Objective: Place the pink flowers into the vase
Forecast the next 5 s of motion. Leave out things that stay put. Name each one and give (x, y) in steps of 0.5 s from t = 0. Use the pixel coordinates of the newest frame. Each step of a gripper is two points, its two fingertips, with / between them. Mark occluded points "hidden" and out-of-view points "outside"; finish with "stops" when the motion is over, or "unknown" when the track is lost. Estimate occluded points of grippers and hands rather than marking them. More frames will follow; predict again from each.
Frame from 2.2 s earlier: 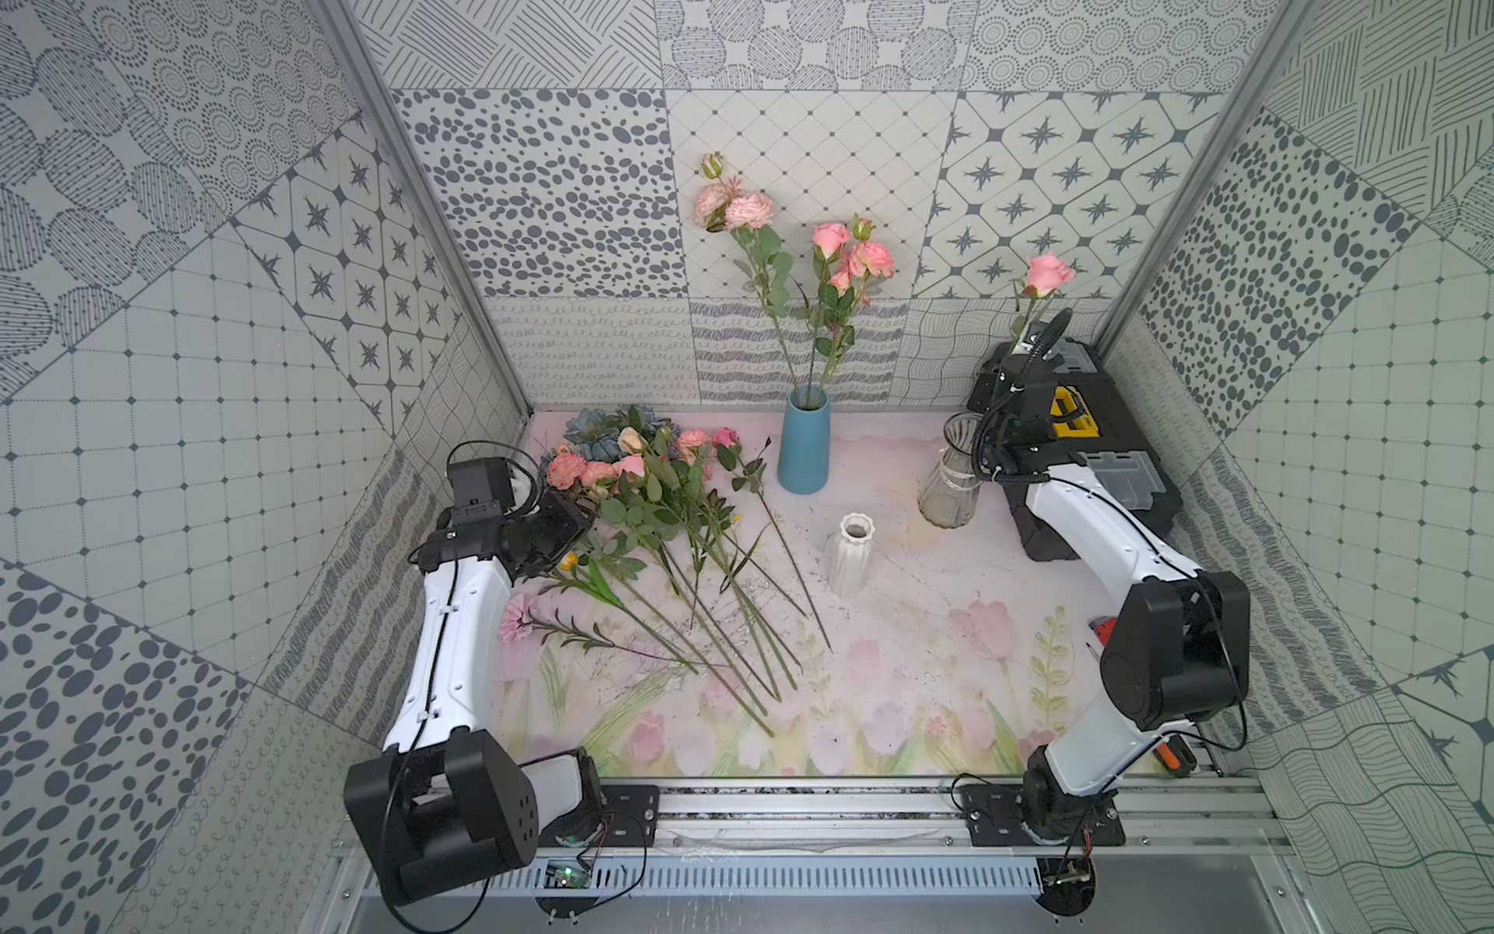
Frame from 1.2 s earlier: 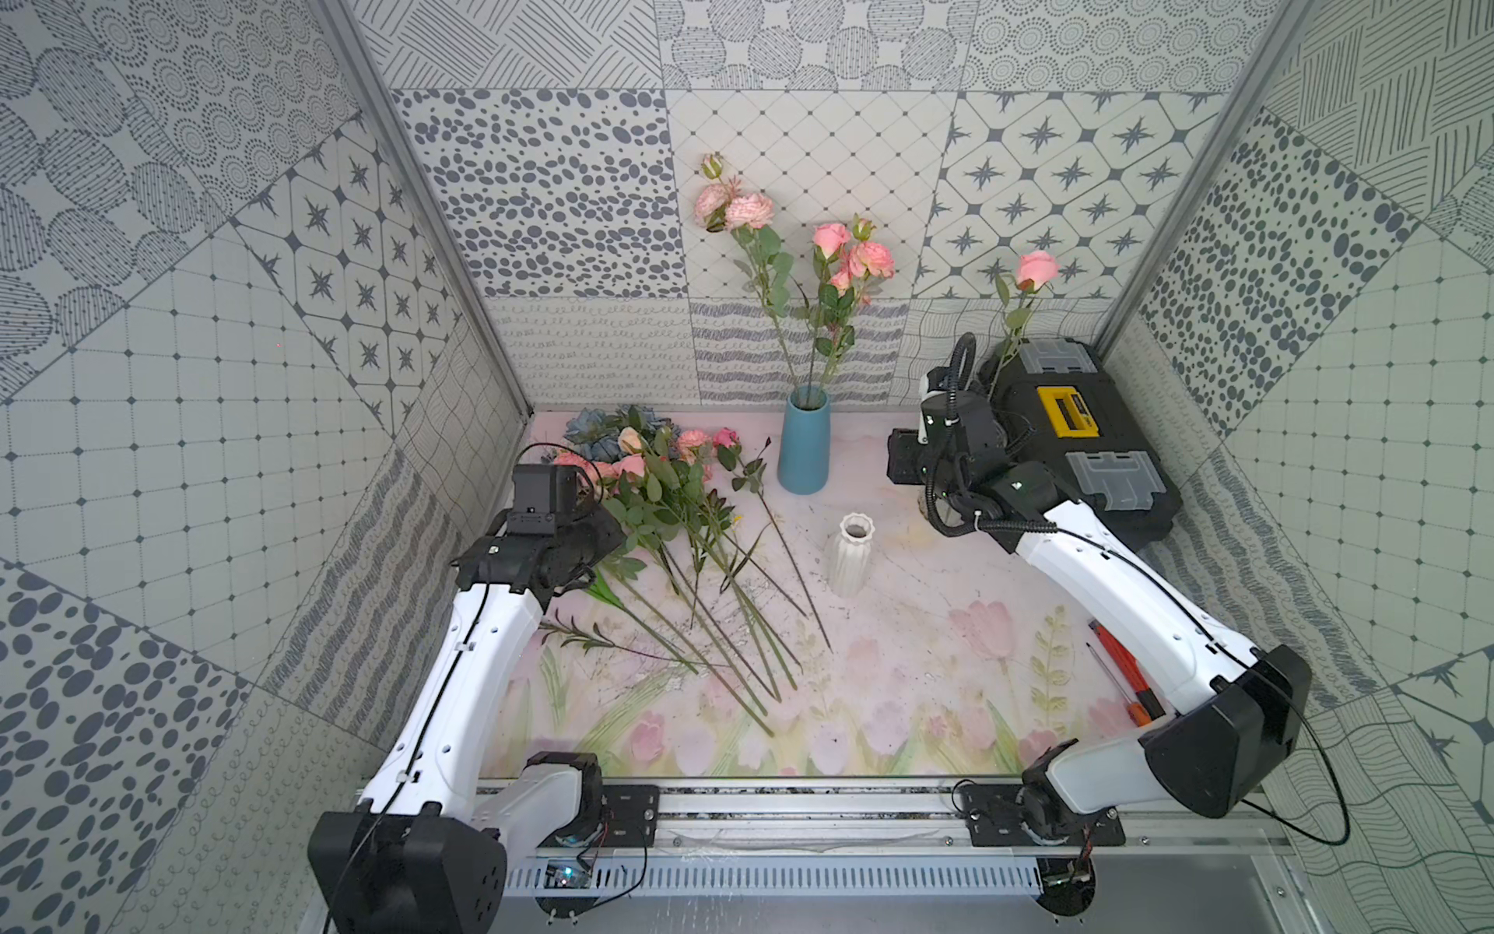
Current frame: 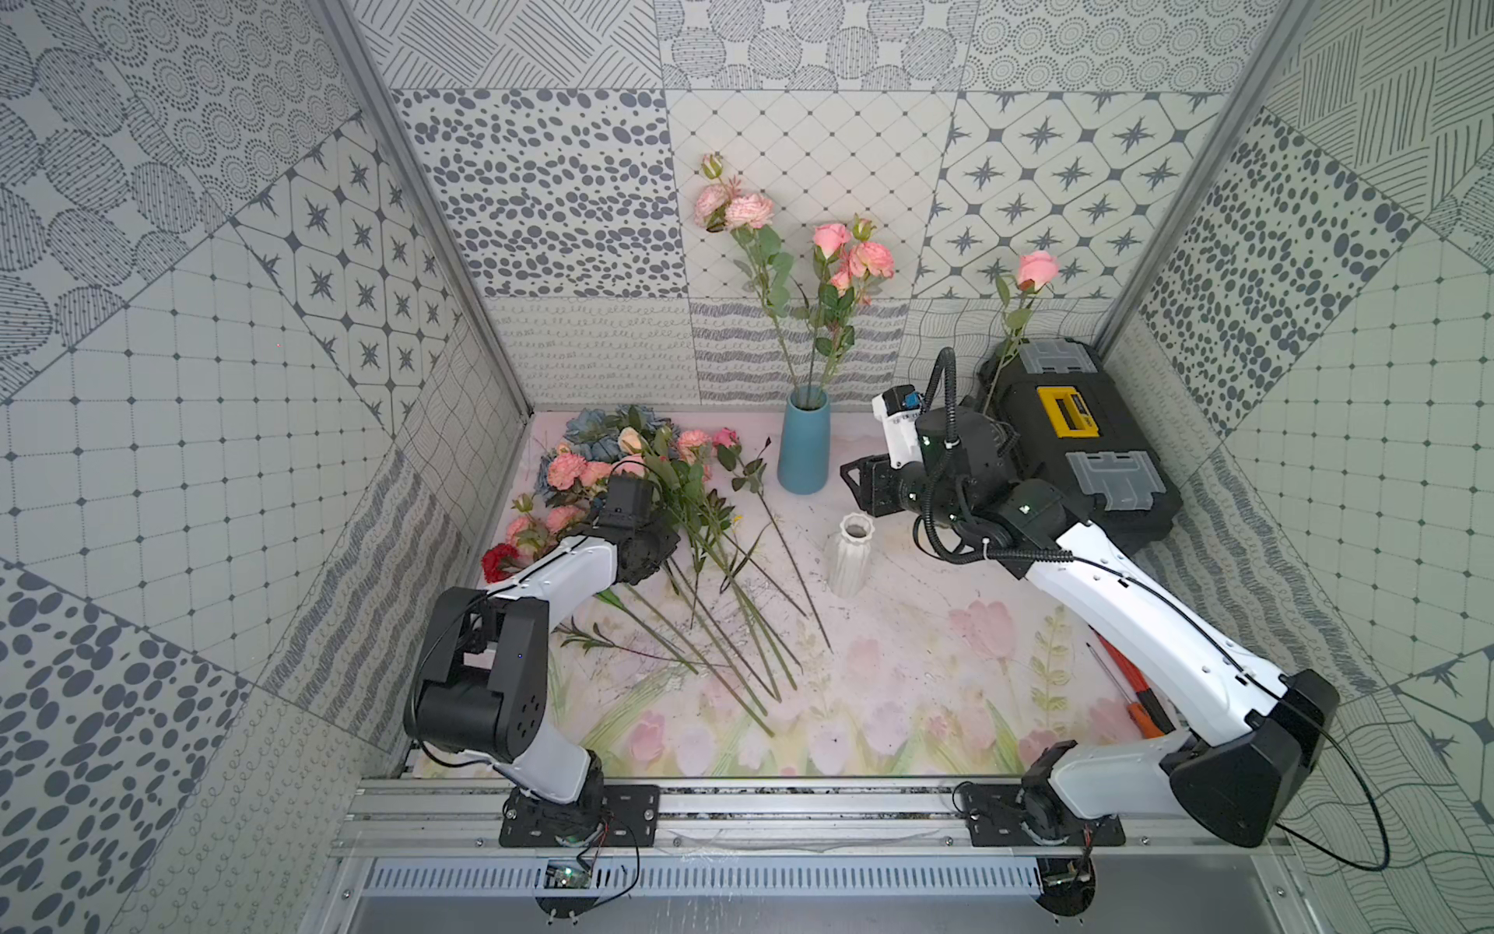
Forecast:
pink peony stem: (640, 523) (640, 523) (640, 523) (623, 509) (607, 495) (644, 445) (681, 395) (697, 382) (707, 378) stops
robot's left gripper: (659, 552)/(667, 543) (653, 548)/(662, 540) (650, 561)/(658, 553) (652, 560)/(654, 558) (626, 529)/(627, 528) (638, 471)/(639, 470) (708, 441)/(709, 440) (727, 434)/(728, 433) (731, 435)/(732, 435) (726, 439)/(738, 432) (674, 457)/(701, 445)
robot's right gripper: (842, 470)/(868, 465) (842, 471)/(868, 465) (842, 471)/(868, 465) (840, 472)/(866, 466) (834, 476)/(859, 470) (803, 491)/(822, 482) (741, 503)/(752, 495) (730, 503)/(741, 496) (723, 506)/(729, 502) (726, 500)/(726, 500) (742, 488)/(743, 488)

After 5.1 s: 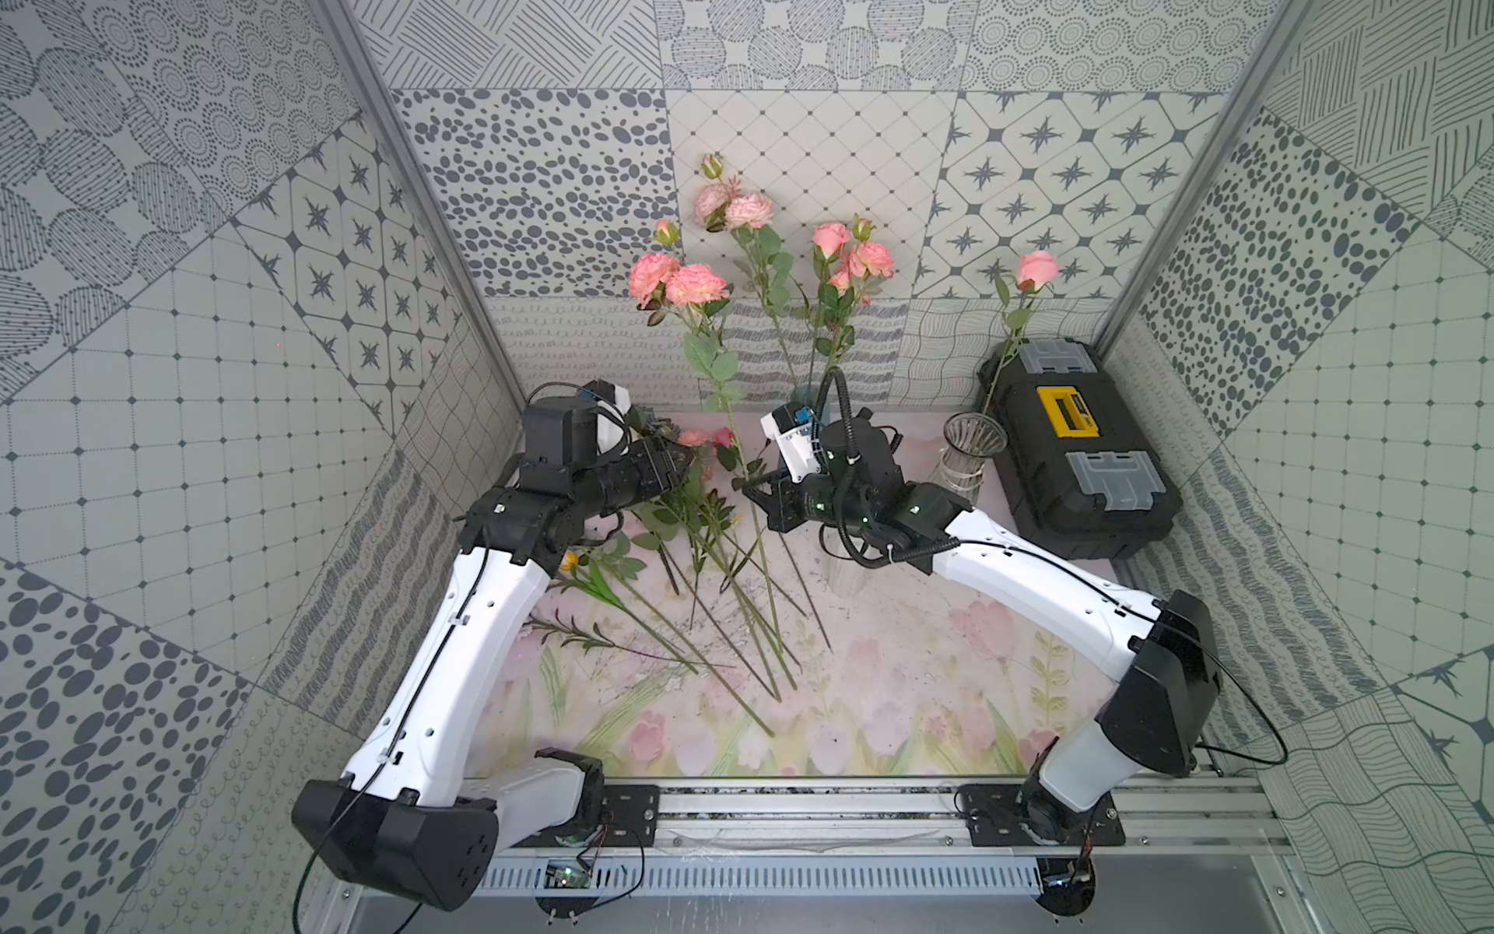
pink peony stem: (710, 378) (695, 381) (709, 284) (748, 242) (816, 192) (922, 140) (971, 143) (977, 164) (982, 186) (982, 211) (975, 239)
robot's left gripper: (662, 464)/(691, 453) (589, 528)/(619, 512) (579, 539)/(609, 523) (576, 540)/(604, 523) (575, 541)/(603, 525) (571, 544)/(598, 527) (574, 545)/(600, 527) stops
robot's right gripper: (743, 489)/(744, 489) (742, 488)/(744, 486) (739, 421)/(742, 420) (760, 378)/(763, 377) (820, 346)/(823, 345) (918, 304)/(921, 303) (974, 301)/(977, 300) (995, 303)/(998, 303) (984, 315)/(987, 315) (976, 336)/(978, 336) (970, 359)/(972, 359)

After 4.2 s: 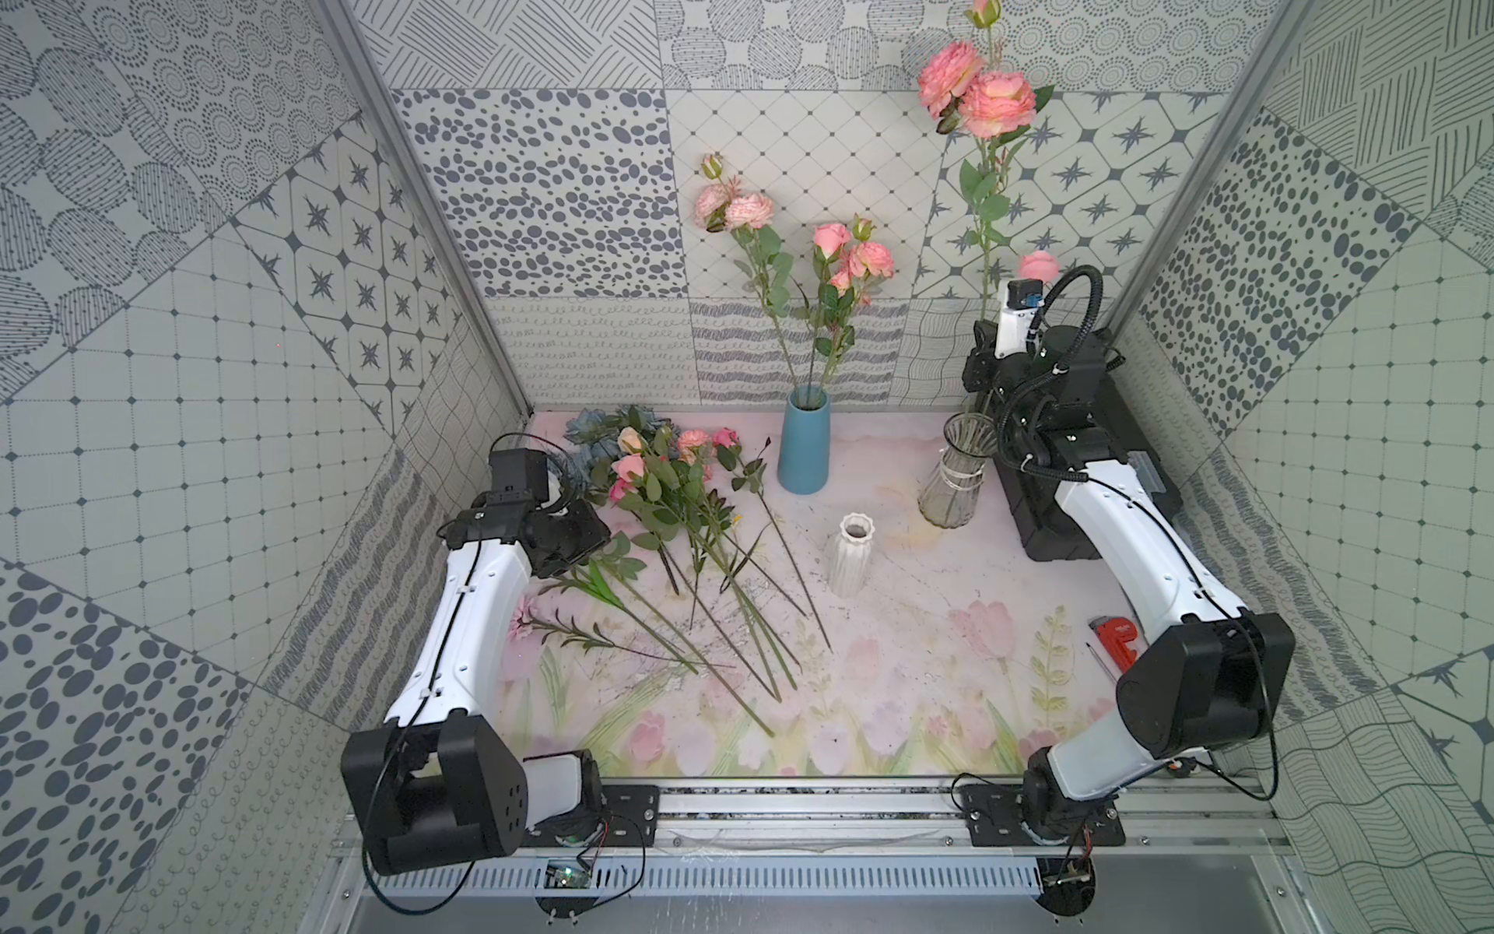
pink peony stem: (985, 196) (979, 224) (973, 252) (964, 281) (958, 299) (964, 301) stops
robot's left gripper: (583, 548)/(608, 532) (584, 548)/(608, 532) (584, 549)/(608, 533) (584, 550)/(608, 534) (584, 550)/(608, 534) (583, 550)/(609, 533) (583, 550)/(609, 533) (603, 541)/(630, 528) (676, 508)/(700, 499) (694, 511)/(712, 502) (702, 511)/(713, 504)
robot's right gripper: (977, 324)/(980, 324) (974, 344)/(976, 344) (968, 369)/(970, 369) (963, 391)/(965, 391) (959, 406)/(961, 406) (954, 408)/(970, 407) (963, 400)/(993, 400) (965, 396)/(999, 401) (904, 447)/(935, 446) (893, 472)/(923, 470) (892, 475)/(922, 473)

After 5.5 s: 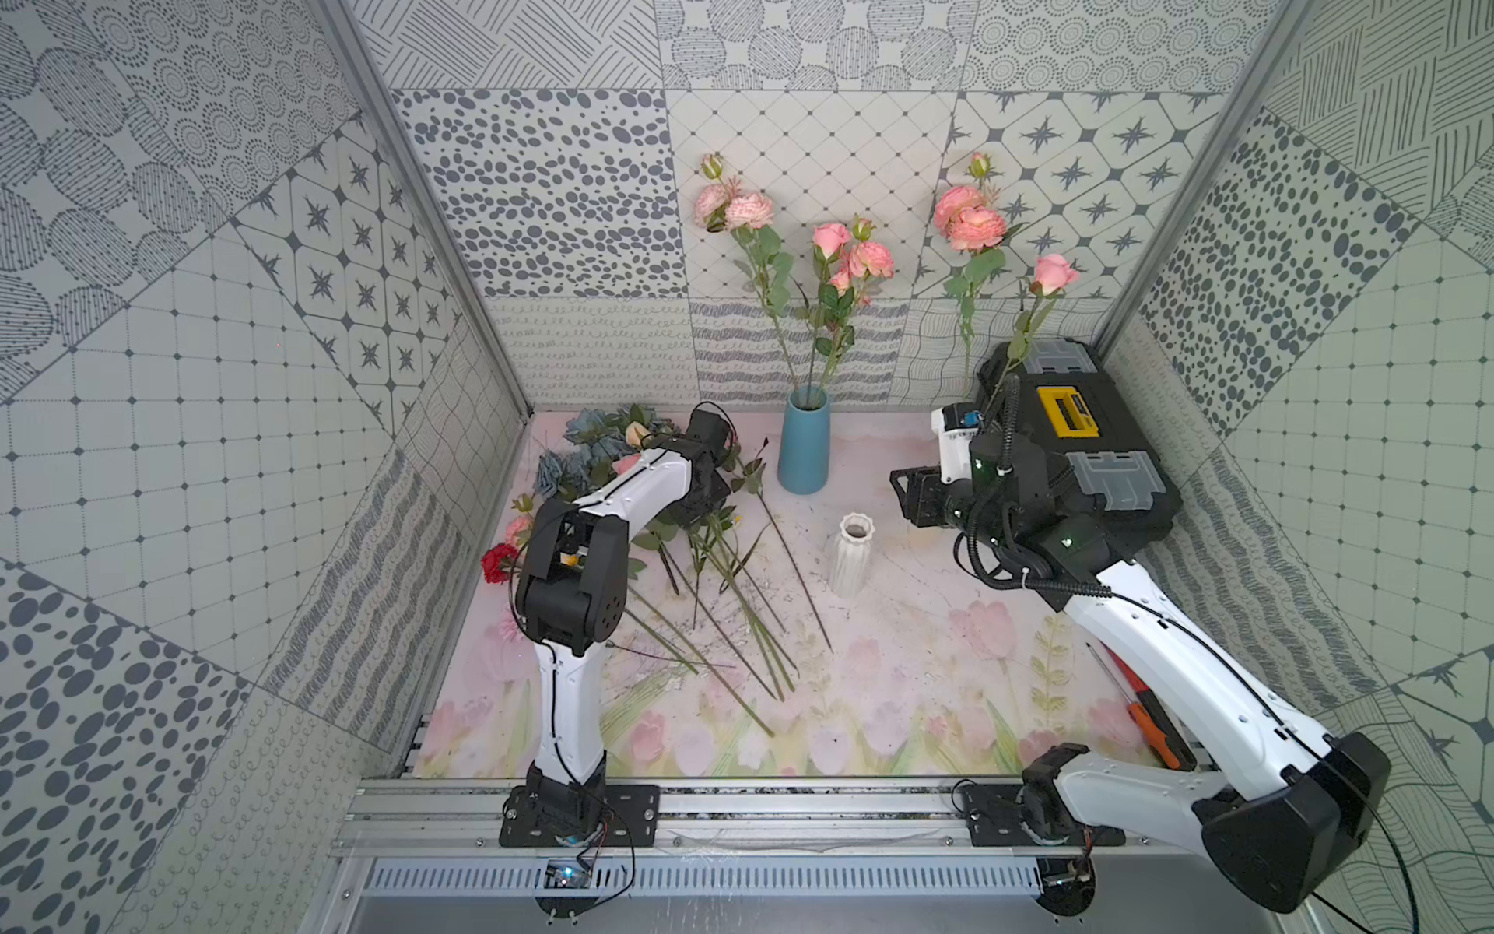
pink peony stem: (707, 525) (707, 525) (707, 525) (707, 525) (707, 525) (707, 525) (711, 525) (710, 519) (707, 495) (705, 437) (717, 390)
peach rosebud stem: (698, 521) (719, 493) (773, 502) stops
robot's left gripper: (703, 510)/(703, 509) (724, 485)/(725, 484) (778, 499)/(781, 497) (762, 488)/(780, 478) (719, 516)/(728, 511) (719, 543)/(728, 539) (726, 551)/(727, 550) (722, 539)/(724, 538) (720, 521)/(722, 520) (723, 478)/(724, 478) (733, 444)/(735, 443)
robot's right gripper: (892, 475)/(922, 473) (891, 476)/(921, 474) (889, 476)/(918, 474) (887, 478)/(917, 475) (882, 481)/(911, 479) (881, 481)/(910, 480) (881, 481)/(910, 479) (880, 482)/(909, 480) (875, 481)/(904, 479) (842, 485)/(869, 475) (790, 497)/(809, 484)

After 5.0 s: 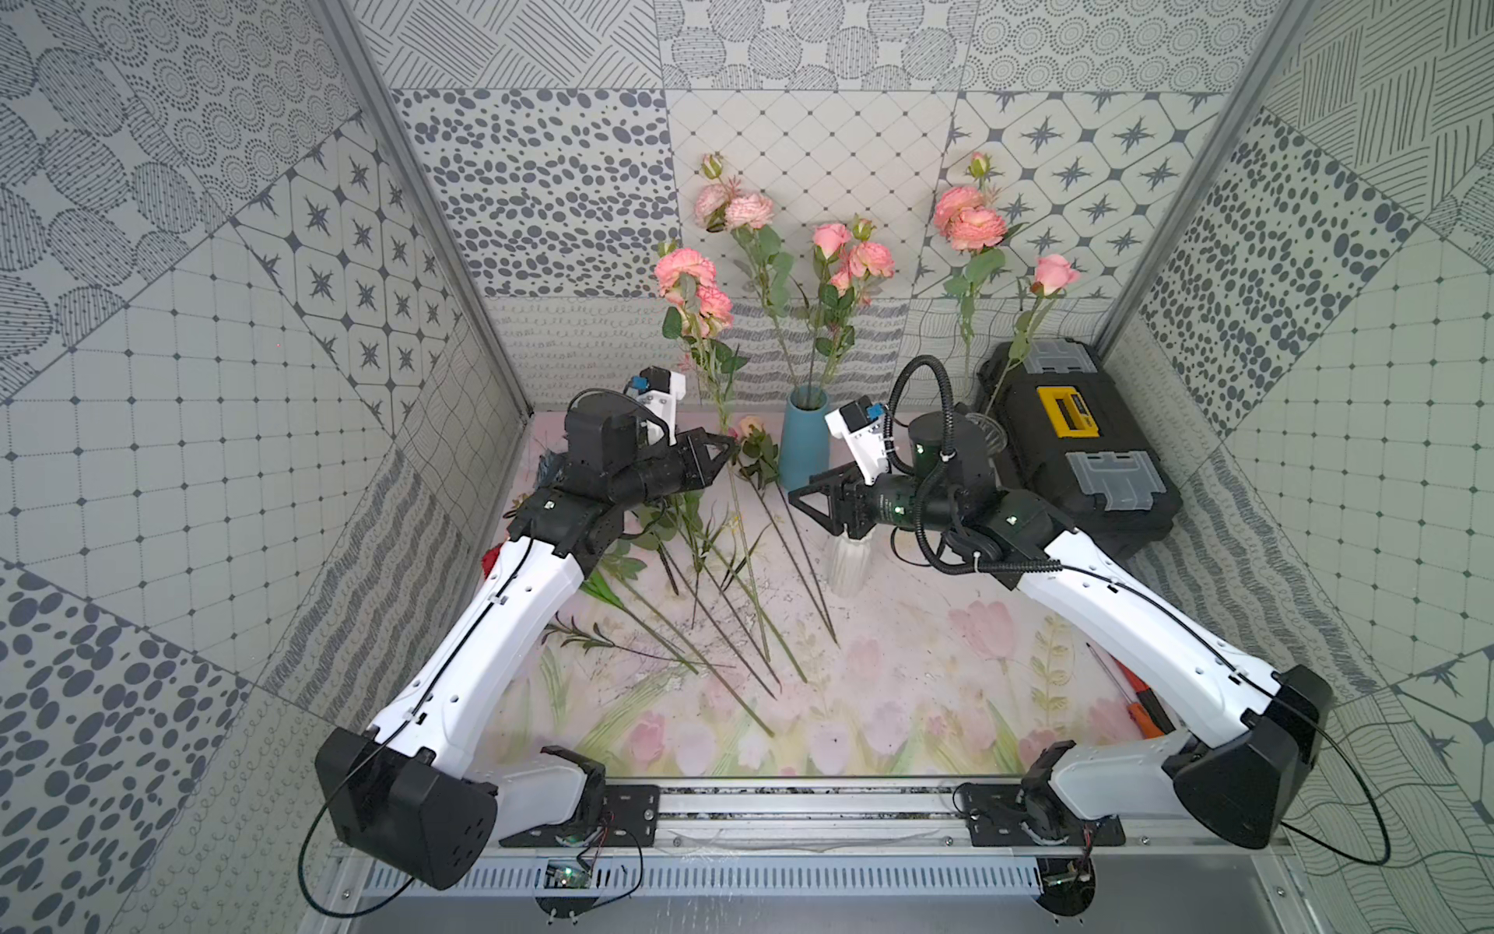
pink peony stem: (717, 390) (737, 379) (745, 375) (747, 374) (745, 371) (740, 374) (749, 381) (745, 386) (742, 388) (750, 365) (802, 326)
robot's left gripper: (733, 444)/(735, 443) (752, 444)/(753, 444) (759, 441)/(759, 441) (762, 440)/(762, 440) (763, 440)/(763, 440) (751, 447)/(765, 443) (721, 469)/(745, 463) (643, 488)/(673, 479) (597, 513)/(627, 502) (584, 526)/(613, 514) (583, 527)/(610, 513)
robot's right gripper: (790, 497)/(809, 484) (763, 492)/(777, 479) (752, 489)/(763, 479) (748, 486)/(755, 479) (748, 483)/(749, 482) (750, 481)/(751, 481) (757, 476)/(758, 476) (756, 483)/(757, 482) (757, 488)/(759, 487) (759, 465)/(761, 464) (775, 431)/(777, 430)

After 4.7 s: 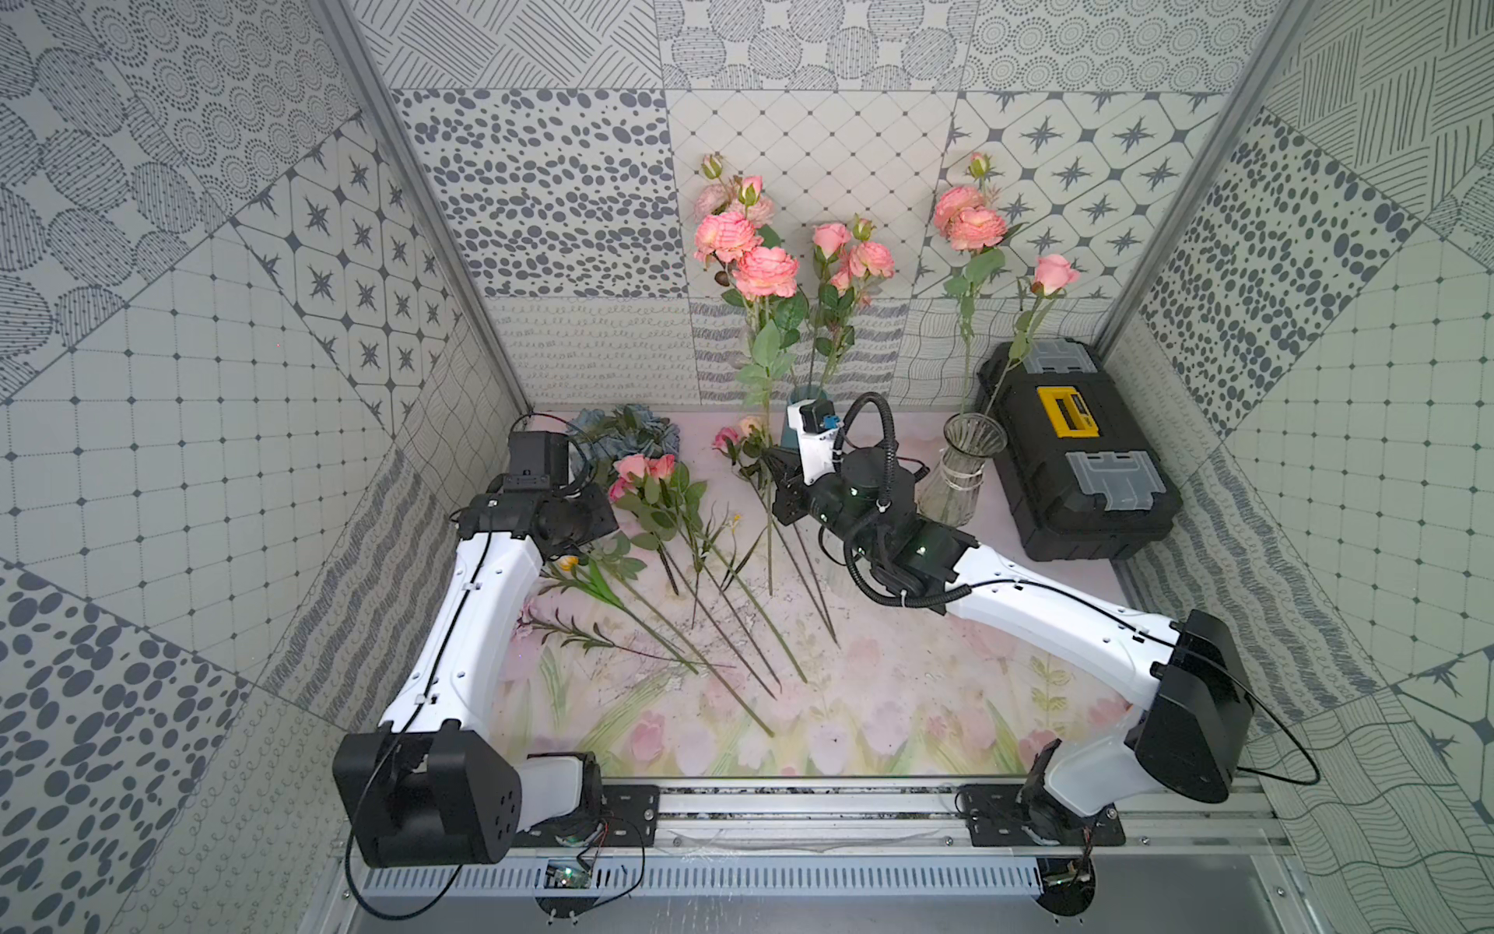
pink peony stem: (756, 350) (833, 309) (910, 269) (994, 238) (1090, 222) (1168, 214) (1225, 212) (1222, 229) (1181, 255) (1138, 287) (1107, 317)
robot's right gripper: (763, 451)/(765, 451) (787, 416)/(790, 416) (845, 375)/(847, 375) (912, 341)/(914, 341) (987, 319)/(989, 320) (1043, 309)/(1046, 310) (1086, 305)/(1088, 307) (1084, 321)/(1087, 322) (1071, 345)/(1073, 346) (1049, 371)/(1051, 372) (1029, 393)/(1031, 394)

